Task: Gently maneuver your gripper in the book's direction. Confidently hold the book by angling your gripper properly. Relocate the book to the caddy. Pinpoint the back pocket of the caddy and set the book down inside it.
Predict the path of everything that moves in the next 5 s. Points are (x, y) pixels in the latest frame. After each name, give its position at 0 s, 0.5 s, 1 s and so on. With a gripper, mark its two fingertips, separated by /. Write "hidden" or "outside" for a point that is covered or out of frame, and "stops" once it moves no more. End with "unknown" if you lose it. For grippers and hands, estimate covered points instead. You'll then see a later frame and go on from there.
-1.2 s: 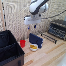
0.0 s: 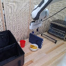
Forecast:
dark blue book: (36, 41) (36, 41) (36, 41) (36, 40) (36, 40) (36, 40) (37, 36) (38, 31) (37, 24) (36, 21) (34, 20)
gripper: (38, 31)/(34, 33) (38, 35)/(34, 36) (38, 37)/(34, 39) (37, 38)/(34, 39) (36, 39)/(34, 39) (36, 38)/(34, 38) (38, 35)/(36, 35) (38, 29)/(35, 30) (37, 23)/(34, 23) (35, 18)/(33, 18) (34, 19)/(31, 19)

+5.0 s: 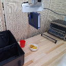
dark blue book: (34, 20) (33, 20) (31, 19) (29, 19) (23, 20) (19, 16) (13, 15) (8, 17) (4, 22) (1, 30) (1, 45)
gripper: (34, 19)/(31, 19) (32, 20)/(30, 20) (33, 17)/(31, 17) (31, 17)/(29, 17) (25, 18)/(24, 18) (23, 13)/(21, 12) (16, 13)/(15, 12) (9, 14)/(8, 13) (6, 20)/(5, 18) (2, 28)/(1, 27) (3, 31)/(1, 29)

